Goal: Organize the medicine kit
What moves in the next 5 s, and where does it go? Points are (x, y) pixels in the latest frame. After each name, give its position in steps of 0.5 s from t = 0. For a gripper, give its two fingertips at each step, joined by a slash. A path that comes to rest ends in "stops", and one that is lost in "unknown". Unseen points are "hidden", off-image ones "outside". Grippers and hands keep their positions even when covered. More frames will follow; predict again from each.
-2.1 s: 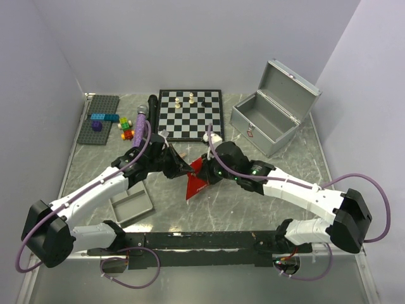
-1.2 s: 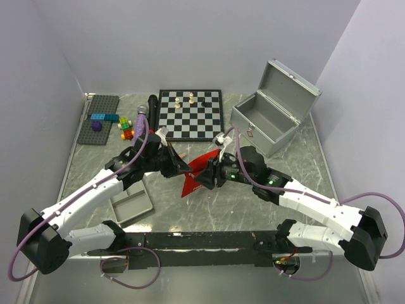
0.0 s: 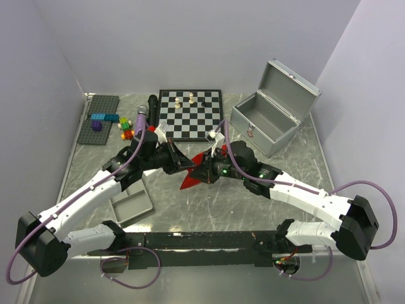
robot's right gripper: (190, 173)/(190, 173) (194, 173)/(194, 173) (194, 174)/(195, 173) (195, 174)/(199, 171) (193, 176)/(198, 172) (195, 173)/(195, 172) (195, 174)/(197, 172) (193, 178)/(198, 171) (192, 176)/(195, 172) (194, 173)/(194, 173) (201, 171)/(201, 171)

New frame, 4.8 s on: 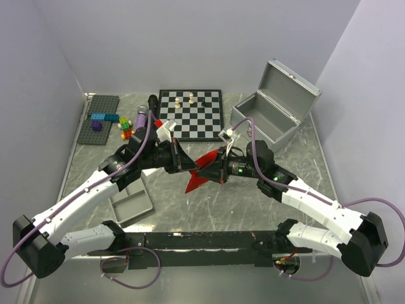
red first aid pouch: (205, 168) (206, 168) (206, 170) (201, 170) (204, 171) (218, 161) (242, 136) (267, 110) (270, 110) (265, 114) (263, 123)
robot's left gripper: (198, 166)/(198, 166) (194, 167)/(194, 167) (191, 166)/(191, 166) (182, 167)/(182, 167) (182, 173)/(182, 173) (186, 173)/(186, 173) (151, 129)/(167, 132) (145, 137)/(159, 135) (152, 143)/(165, 141) (153, 145)/(166, 142) (155, 146)/(168, 144)
robot's right gripper: (198, 173)/(198, 173) (212, 164)/(212, 164) (231, 155)/(231, 155) (227, 153)/(242, 149) (219, 172)/(226, 158) (221, 168)/(221, 168) (236, 144)/(236, 144) (272, 117)/(272, 117) (273, 116)/(273, 116) (266, 118)/(266, 118) (264, 105)/(270, 119)

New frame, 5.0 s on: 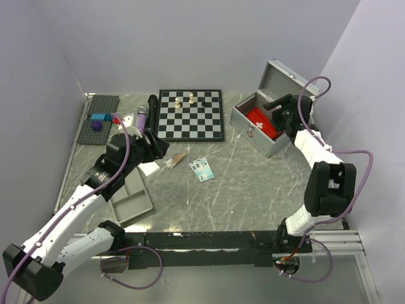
grey divided tray: (128, 193) (128, 193) (128, 193) (128, 193) (128, 193) (130, 193) (137, 192) (158, 191) (174, 188) (178, 187) (178, 187)
bag of cotton swabs: (175, 160) (175, 160) (175, 160) (175, 160) (175, 160) (175, 160) (175, 160) (184, 154) (188, 151) stops
white gauze packet: (148, 165) (148, 165) (148, 165) (148, 165) (148, 165) (148, 165) (148, 164) (155, 158) (160, 155) stops
robot's left gripper: (155, 146)/(168, 144) (153, 148)/(166, 146) (144, 161)/(156, 158) (134, 169)/(146, 163) (125, 175)/(133, 166) (115, 170)/(122, 161) (117, 171)/(125, 163) (125, 169)/(133, 162) (135, 168)/(145, 162) (143, 170)/(151, 165) (142, 176)/(151, 170)
robot's right gripper: (264, 105)/(270, 119) (230, 112)/(242, 118) (231, 130)/(248, 133) (213, 126)/(230, 125) (160, 174)/(173, 165) (145, 195)/(157, 184) (152, 198)/(161, 190) (184, 195)/(194, 186) (201, 184)/(214, 174) (208, 167)/(221, 163) (204, 171)/(213, 168)

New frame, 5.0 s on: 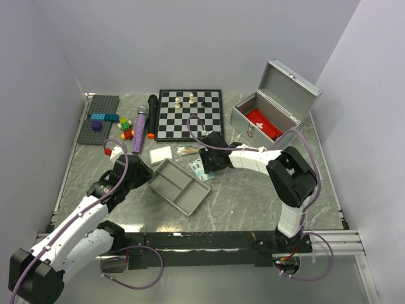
teal and white packet: (203, 169) (203, 166) (196, 163) (166, 177) (167, 185) (167, 188) stops
teal and white packet: (201, 170) (201, 170) (201, 170) (201, 170) hidden hidden (201, 169) (201, 168) (201, 166) (198, 165) (174, 177)
robot's left gripper: (142, 176)/(151, 170) (143, 175)/(152, 169) (142, 174)/(151, 168) (132, 171)/(140, 165) (129, 174)/(138, 167) (130, 174)/(138, 167) (135, 174)/(144, 167) stops
robot's right gripper: (205, 171)/(213, 169) (211, 170)/(211, 170) (203, 163)/(203, 163) (169, 175)/(169, 175) (171, 184)/(172, 182) (185, 166)/(194, 159) (201, 172)/(212, 167) (205, 171)/(210, 170) (209, 170)/(209, 170) (212, 168)/(212, 168) (181, 173)/(181, 173)

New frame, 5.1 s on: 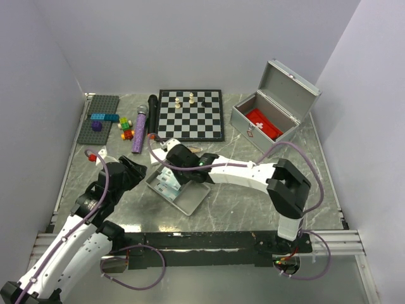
bag of cotton swabs: (189, 151) (189, 151) (189, 151) (189, 151) (188, 151) (185, 148) (199, 147) (190, 159) (182, 164) (179, 171) (178, 175)
robot's right gripper: (179, 177)/(179, 177) (174, 183)/(174, 183) (171, 186)/(178, 181) (198, 150)/(210, 149) (196, 150)/(209, 151) (198, 148)/(199, 148) (200, 148)/(200, 148) (184, 157)/(184, 157) (175, 161)/(175, 161) (188, 181)/(188, 181) (189, 180)/(199, 177)

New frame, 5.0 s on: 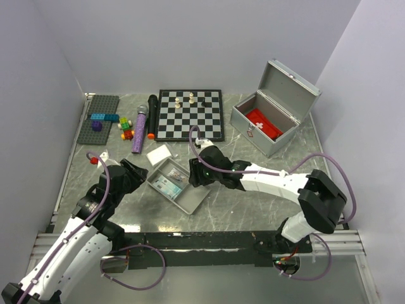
grey divided tray: (179, 186) (179, 186) (179, 186) (179, 186) (179, 186) (179, 186) (180, 186) (183, 190) (185, 194) stops
teal and white packet: (168, 188) (168, 188) (168, 188) (168, 188) (168, 188) (168, 188) (169, 188) (172, 192) (175, 196) stops
teal and white packet: (167, 186) (167, 186) (167, 186) (167, 186) (167, 186) (167, 186) (167, 186) (170, 191) (174, 195) stops
white gauze packet: (159, 155) (159, 155) (159, 155) (159, 155) (159, 155) (160, 154) (162, 151) (167, 150) (173, 153) (182, 156) (196, 157)
robot's left gripper: (138, 177)/(146, 170) (139, 176)/(147, 170) (139, 177)/(147, 170) (143, 175)/(152, 168) (142, 159)/(153, 151) (147, 162)/(157, 155) (153, 156)/(153, 156) (160, 149)/(160, 149) (164, 154)/(164, 154) (168, 157)/(168, 157) (152, 161)/(160, 156)
robot's right gripper: (189, 181)/(199, 178) (185, 180)/(186, 179) (177, 178)/(179, 178) (180, 170)/(192, 165) (200, 186)/(211, 181) (201, 184)/(212, 179) (206, 176)/(218, 172) (196, 173)/(209, 166) (190, 163)/(202, 158) (186, 156)/(189, 155) (200, 157)/(200, 157)

